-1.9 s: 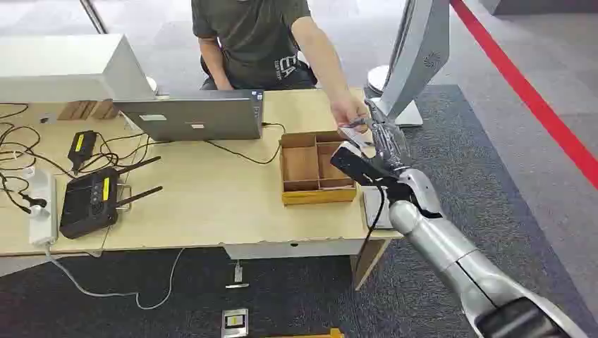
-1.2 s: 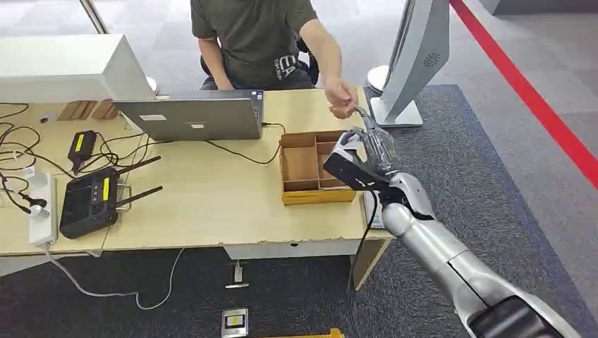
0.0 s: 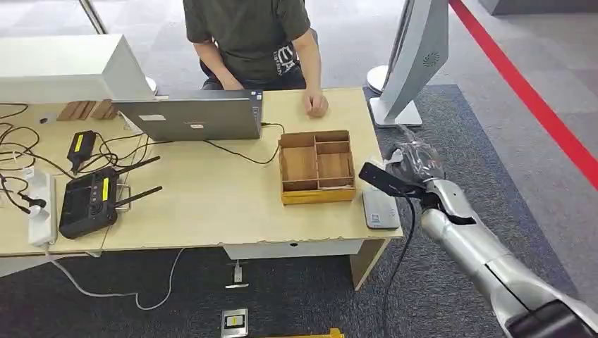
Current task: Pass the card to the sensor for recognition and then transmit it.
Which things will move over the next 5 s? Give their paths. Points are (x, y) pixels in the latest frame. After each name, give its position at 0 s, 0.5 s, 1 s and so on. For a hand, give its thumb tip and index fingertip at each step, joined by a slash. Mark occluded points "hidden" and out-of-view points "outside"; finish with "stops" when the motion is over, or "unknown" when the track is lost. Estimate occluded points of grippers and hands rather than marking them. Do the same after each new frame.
white ID card: (392, 167) (378, 187) (378, 190) (374, 198) (378, 196) (391, 190) (400, 192) (403, 200) (411, 191) (421, 171) (408, 180)
robot hand: (388, 160)/(397, 127) (374, 178)/(381, 150) (373, 182)/(380, 154) (370, 190)/(379, 164) (375, 189)/(384, 163) (388, 182)/(398, 156) (398, 185)/(407, 157) (401, 194)/(409, 166) (408, 185)/(417, 158) (419, 165)/(429, 135) (405, 173)/(413, 144)

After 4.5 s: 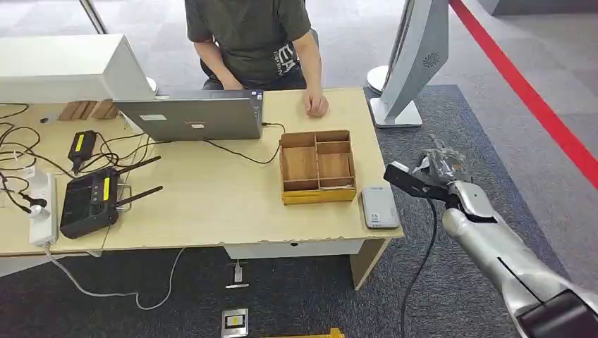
white ID card: (421, 171) (408, 180) (394, 189) (387, 195) (385, 198) (377, 150) (354, 109) (327, 101) (325, 100) (323, 95) (307, 95)
robot hand: (419, 165)/(429, 135) (405, 173)/(413, 144) (391, 182)/(397, 152) (383, 189)/(389, 161) (381, 196)/(387, 169) (372, 150)/(376, 118) (347, 108)/(349, 71) (320, 100)/(320, 60) (320, 101)/(320, 62) (323, 108)/(321, 71) (335, 120)/(336, 75)
human hand on the right: (306, 107)/(312, 115) (306, 107)/(312, 115) (306, 107)/(312, 115) (306, 107)/(312, 115) (306, 107)/(312, 115) (308, 107)/(313, 115) (304, 94)/(312, 106) (301, 79)/(312, 93) (310, 88)/(320, 98) (313, 88)/(323, 97) (302, 89)/(309, 95)

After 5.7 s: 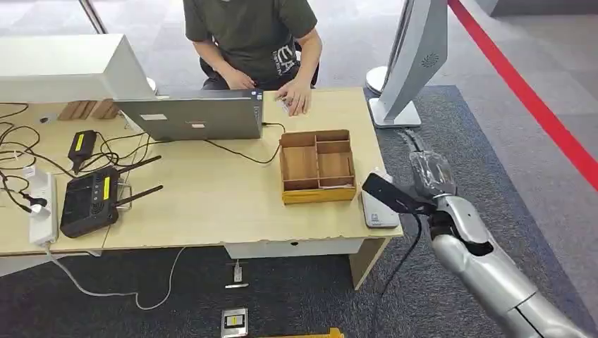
wooden organizer box: (318, 167) (318, 167) (318, 167) (318, 167) (318, 167) (318, 167) (318, 167) (318, 167) (318, 167) (321, 178) (322, 180)
robot hand: (395, 185)/(402, 134) (362, 201)/(371, 147) (341, 205)/(341, 152) (329, 204)/(324, 153) (328, 208)/(323, 159) (331, 211)/(327, 164) (332, 214)/(328, 167) (336, 216)/(332, 171) (336, 210)/(334, 175) (333, 196)/(341, 164) (333, 198)/(342, 166)
human hand on the left: (254, 82)/(252, 90) (241, 49)/(246, 59) (228, 21)/(234, 29) (222, 10)/(230, 15) (226, 8)/(234, 16) (228, 5)/(241, 16) (223, 1)/(236, 5) (222, 0)/(233, 1) (223, 0)/(234, 0) (224, 0)/(235, 3) (220, 2)/(231, 9)
human hand on the right: (277, 97)/(290, 114) (280, 99)/(287, 112) (280, 101)/(285, 111) (280, 101)/(287, 110) (254, 59)/(254, 73) (223, 8)/(213, 22) (219, 1)/(210, 7) (224, 0)/(216, 3) (227, 0)/(218, 0) (225, 0)/(215, 5) (218, 2)/(210, 9)

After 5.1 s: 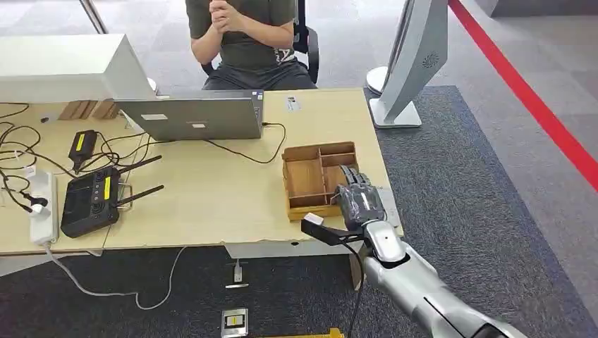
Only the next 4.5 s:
brownish card: hidden (356, 168) (344, 135) (327, 103) hidden hidden (304, 99) stops
robot hand: (333, 198)/(342, 166) (347, 164)/(350, 136) (337, 124)/(336, 92) (322, 96)/(318, 59) (311, 89)/(306, 54) (311, 123)/(298, 78) (378, 126)/(384, 79) (435, 173)/(448, 131) (486, 235)/(501, 199) (517, 272)/(533, 239)
human hand on the left: (220, 3)/(230, 10) (226, 17)/(242, 33) (238, 43)/(251, 57) (245, 74)/(247, 84) (245, 88)/(242, 95) stops
human hand on the right: (217, 2)/(209, 9) (222, 14)/(216, 28) (246, 43)/(248, 62) (284, 73)/(294, 82) (308, 81)/(319, 86) (304, 76)/(312, 85) (299, 87)/(304, 98) (298, 93)/(304, 104) (299, 96)/(306, 107) (299, 98)/(307, 109)

